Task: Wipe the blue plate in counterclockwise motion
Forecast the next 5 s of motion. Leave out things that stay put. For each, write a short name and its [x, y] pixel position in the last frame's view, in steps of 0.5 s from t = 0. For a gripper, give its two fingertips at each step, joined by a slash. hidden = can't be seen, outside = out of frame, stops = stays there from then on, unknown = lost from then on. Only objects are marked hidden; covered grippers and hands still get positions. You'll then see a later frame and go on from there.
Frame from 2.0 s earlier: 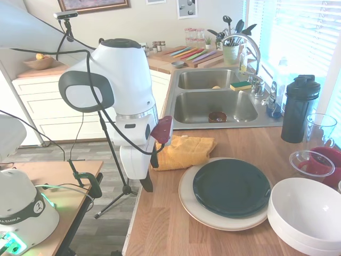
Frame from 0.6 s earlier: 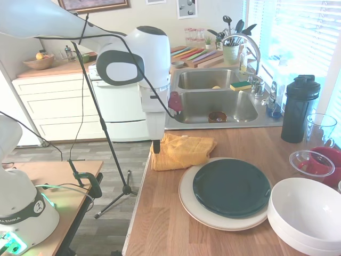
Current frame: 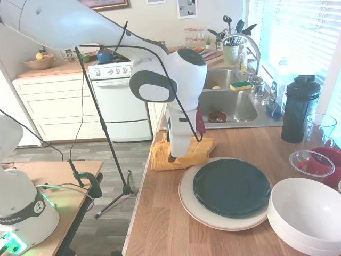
yellow cloth: [181, 152] [182, 152] [182, 151] [183, 150] [184, 149] [186, 148] [191, 147] [201, 146] [219, 148] [234, 160] [238, 180]
robot gripper: [171, 162]/[168, 142] [171, 159]/[168, 141] [173, 158]/[169, 141] [174, 155]/[172, 143] [174, 151]/[173, 146] [174, 150]/[174, 147] [178, 148]/[178, 145] [186, 143]/[187, 139] [205, 142]/[205, 138] [224, 156]/[224, 153] [231, 178]/[231, 174]

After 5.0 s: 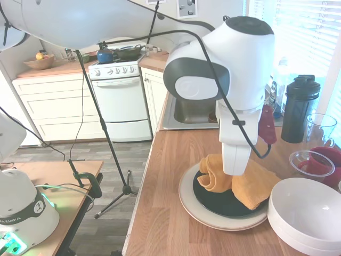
yellow cloth: [238, 180] [239, 183] [237, 162] [228, 167] [224, 179] [230, 186] [237, 185] [238, 174] [228, 174] [224, 182] [230, 188]
robot gripper: [231, 178]/[231, 174] [232, 184]/[232, 180] [231, 155]/[231, 151] [215, 163]/[215, 159] [205, 183]/[205, 179] [214, 191]/[214, 187] [222, 187]/[222, 183] [222, 172]/[222, 169] [210, 175]/[210, 171] [205, 186]/[205, 182] [213, 191]/[213, 187]

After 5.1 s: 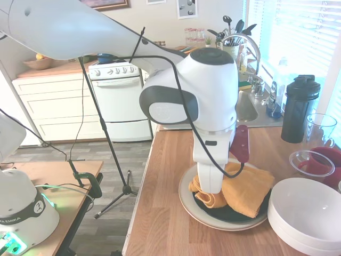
yellow cloth: [232, 189] [225, 162] [219, 126] [218, 105] [224, 98] [229, 92] [234, 98] [237, 113] [238, 121] [238, 126] [238, 132]
robot gripper: [215, 192]/[215, 188] [213, 155]/[213, 151] [207, 114]/[208, 110] [208, 93]/[208, 90] [215, 86]/[215, 83] [222, 80]/[222, 77] [228, 86]/[228, 84] [233, 102]/[232, 99] [235, 109]/[234, 105] [237, 113]/[234, 108] [238, 117]/[235, 110]

